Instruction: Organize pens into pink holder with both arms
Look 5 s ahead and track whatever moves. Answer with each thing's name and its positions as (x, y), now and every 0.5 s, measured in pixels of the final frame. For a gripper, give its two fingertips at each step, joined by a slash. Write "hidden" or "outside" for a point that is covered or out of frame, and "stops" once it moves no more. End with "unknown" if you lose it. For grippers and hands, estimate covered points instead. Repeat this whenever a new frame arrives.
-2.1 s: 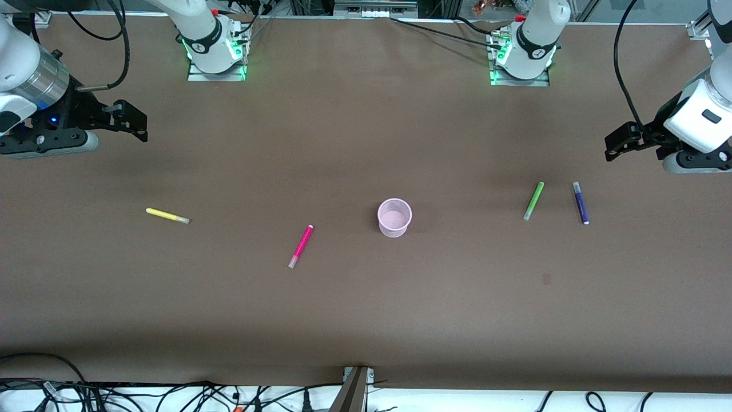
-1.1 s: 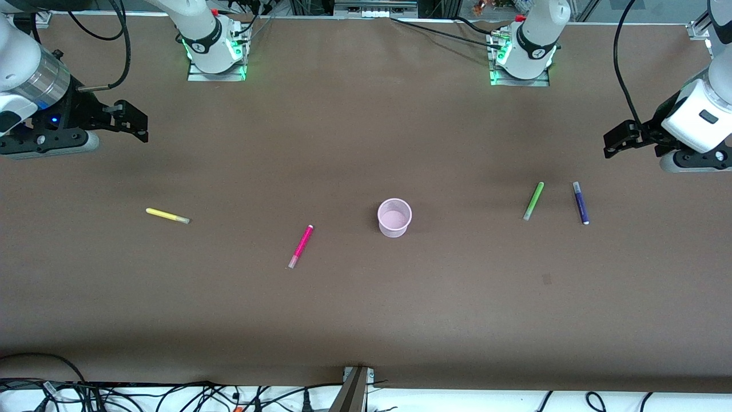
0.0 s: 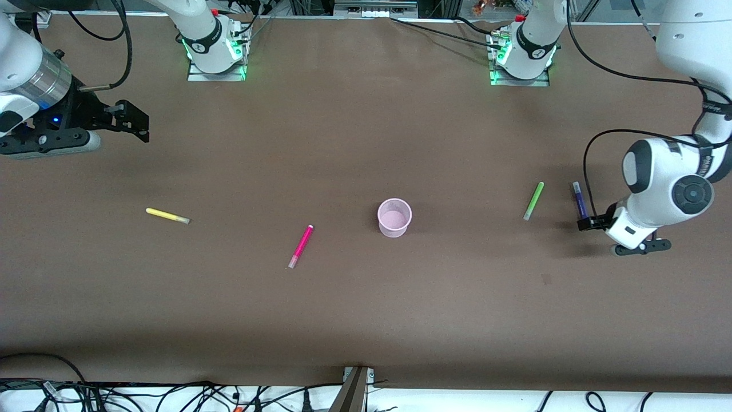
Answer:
purple pen: (581, 203) (579, 203) (579, 203) (579, 201) (581, 196) hidden hidden (379, 213) (385, 213) stops
robot's left gripper: (582, 227)/(613, 222) (571, 217)/(600, 216) (576, 215)/(585, 215) (579, 217)/(584, 217) (561, 211)/(568, 214) (478, 197)/(483, 202) (400, 217)/(404, 223) (368, 212)/(371, 219) (376, 212)/(378, 221) (375, 198)/(382, 228) (406, 179)/(415, 214)
robot's right gripper: (98, 144)/(145, 139) (99, 145)/(146, 140) (117, 158)/(162, 152) (163, 190)/(201, 186) (222, 200)/(254, 208) (269, 209)/(294, 224) (286, 219)/(307, 235) (296, 221)/(313, 235) (299, 224)/(311, 234) (304, 228)/(308, 231) (305, 226)/(309, 229)

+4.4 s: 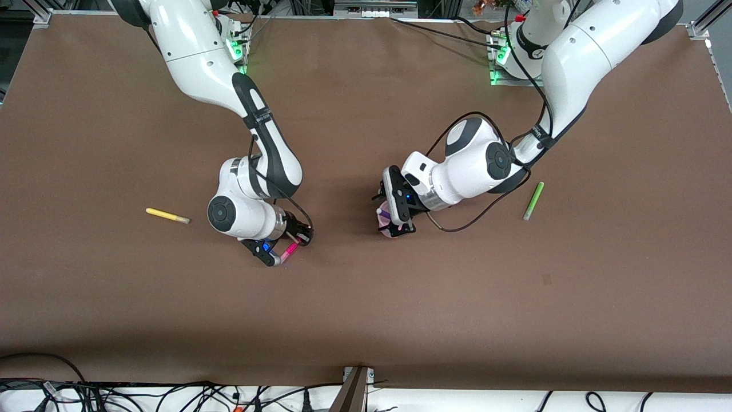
pink pen: (294, 246) (299, 243) (304, 240) (342, 226) (381, 212) (405, 209) (408, 212) (406, 214) (400, 217) stops
robot's left gripper: (375, 201)/(380, 228) (399, 181)/(408, 216) (441, 161)/(457, 193) (541, 154)/(569, 183) (624, 150)/(668, 172) (653, 153)/(704, 166) (630, 150)/(677, 154) (629, 148)/(675, 151) stops
robot's right gripper: (304, 227)/(308, 231) (305, 227)/(309, 230) (320, 217)/(323, 221) (354, 211)/(356, 217) (393, 207)/(394, 214) (421, 205)/(422, 211) (422, 210)/(422, 216) (422, 211)/(422, 218) (418, 206)/(418, 228) (400, 207)/(405, 239) (342, 191)/(356, 222)

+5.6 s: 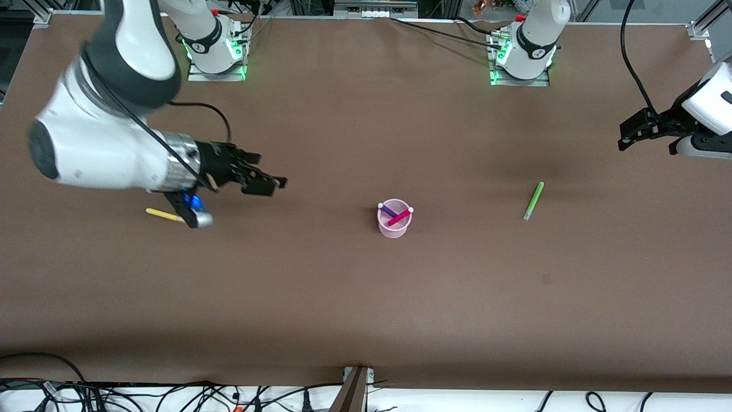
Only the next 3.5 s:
robot's right gripper: (260, 160)/(284, 182) (159, 128)/(194, 135) (128, 136)/(169, 139) (116, 147)/(161, 151) (121, 147)/(165, 150) (124, 147)/(168, 149) (121, 147)/(165, 149) (114, 150)/(157, 152)

